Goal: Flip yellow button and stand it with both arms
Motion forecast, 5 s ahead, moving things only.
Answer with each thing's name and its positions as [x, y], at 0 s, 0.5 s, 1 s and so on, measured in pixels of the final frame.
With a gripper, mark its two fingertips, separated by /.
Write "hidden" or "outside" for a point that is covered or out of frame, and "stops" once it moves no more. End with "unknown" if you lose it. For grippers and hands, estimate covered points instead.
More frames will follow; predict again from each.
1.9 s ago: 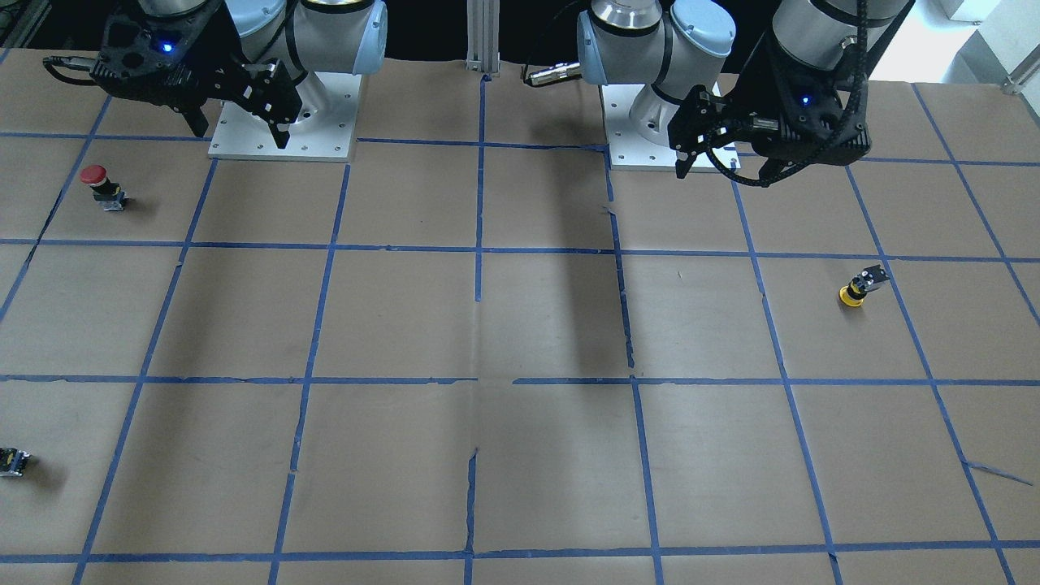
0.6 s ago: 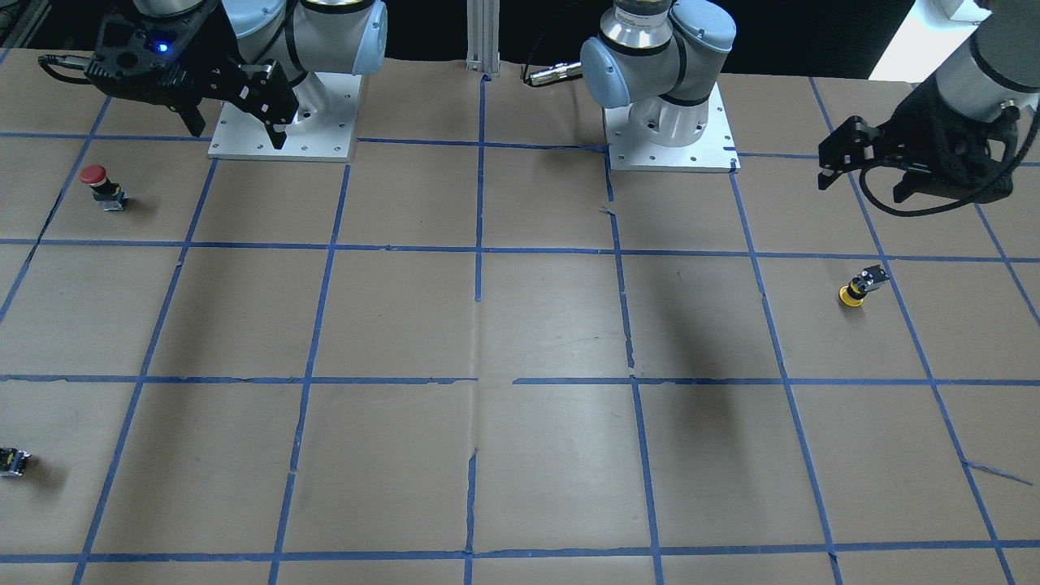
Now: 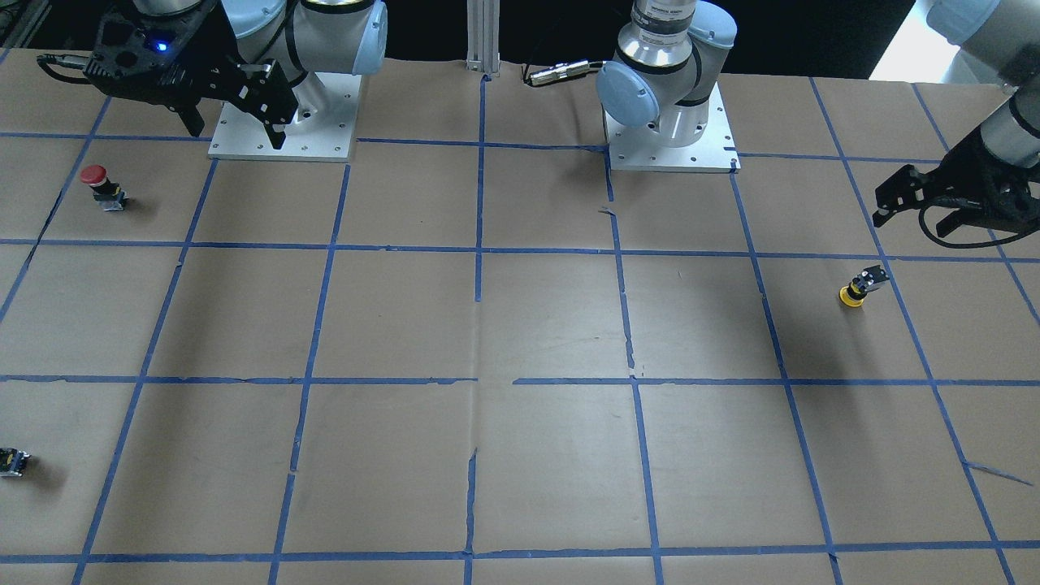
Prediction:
yellow push button: [863, 286] [863, 286] [863, 286] [863, 286] [863, 286] [863, 286] [863, 286] [864, 287] [867, 291] [805, 277] [707, 253]
robot's left gripper: [933, 234]/[875, 226] [910, 265]/[860, 262] [896, 267]/[851, 272] [890, 267]/[848, 275] [890, 269]/[849, 276] [891, 269]/[850, 277] [885, 272]/[850, 278] [879, 275]/[850, 281] [879, 283]/[858, 286] [836, 289]/[817, 288] [732, 259]/[718, 251]

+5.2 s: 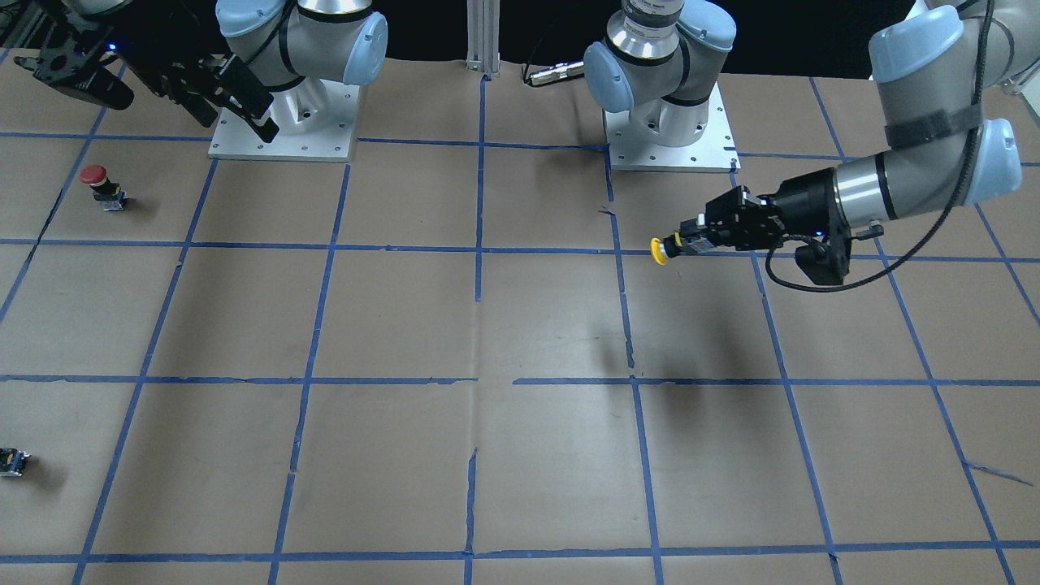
yellow push button: [678, 245] [541, 173] [462, 121] [421, 82] [383, 47] [382, 41] [381, 36] [380, 31] stops
robot's left gripper: [694, 242]/[681, 232] [553, 176]/[541, 155] [441, 106]/[431, 74] [406, 77]/[400, 39] [395, 58]/[390, 17] [391, 47]/[387, 4] stops
robot's right gripper: [273, 138]/[217, 123] [295, 135]/[270, 110] [330, 132]/[326, 96] [329, 121]/[336, 73] [324, 103]/[339, 51] [315, 78]/[338, 30] [326, 53]/[350, 5] [335, 49]/outside [346, 41]/outside [348, 36]/outside [356, 36]/[370, 1]

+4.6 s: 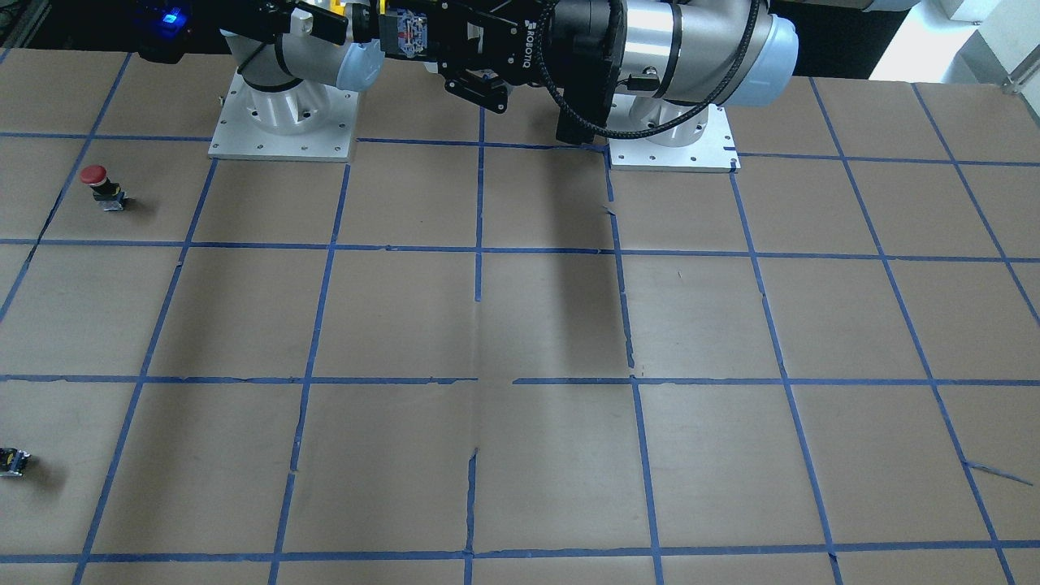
yellow push button: [379, 28] [377, 28] [374, 29] [372, 29] [312, 114] [253, 151] [194, 176] [137, 201] [102, 227] [67, 253] [60, 270]
robot's left gripper: [392, 45]/[388, 0] [393, 46]/[389, 1] [397, 53]/outside [418, 75]/outside [479, 109]/[450, 36] [574, 142]/[511, 100] [716, 160]/[635, 149] [733, 197]/[653, 193] [728, 207]/[650, 202] stops
robot's right gripper: [349, 35]/outside [360, 33]/[371, 6] [361, 30]/[371, 7] [349, 40]/[359, 16] [291, 116]/[298, 94] [250, 163]/[246, 144] [203, 168]/[180, 162] [143, 195]/[113, 202] [84, 231]/[54, 247] [70, 242]/[44, 261] [58, 254]/[35, 274]

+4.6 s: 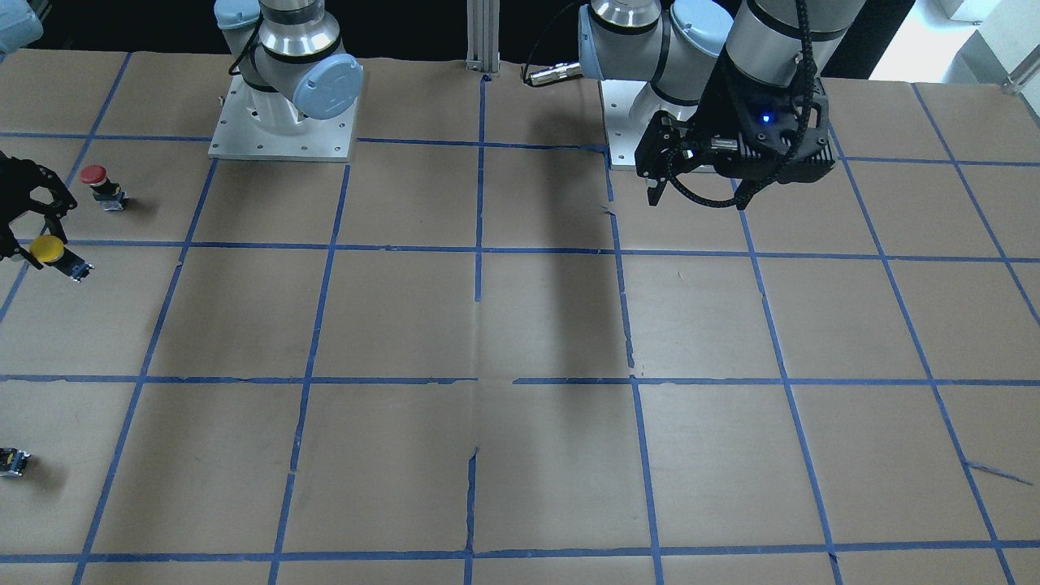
yellow push button: [60, 258] [60, 273] [59, 288] [59, 303] [61, 310] stops
robot's right gripper: [68, 243]/[42, 262] [59, 259]/[37, 279] [62, 270]/[43, 291] [61, 285]/[43, 306] [64, 292]/[46, 313] [72, 285]/[42, 319] [61, 272]/[14, 318] [60, 232]/outside [103, 200]/[27, 216] [175, 184]/[102, 177] [283, 157]/[210, 145]

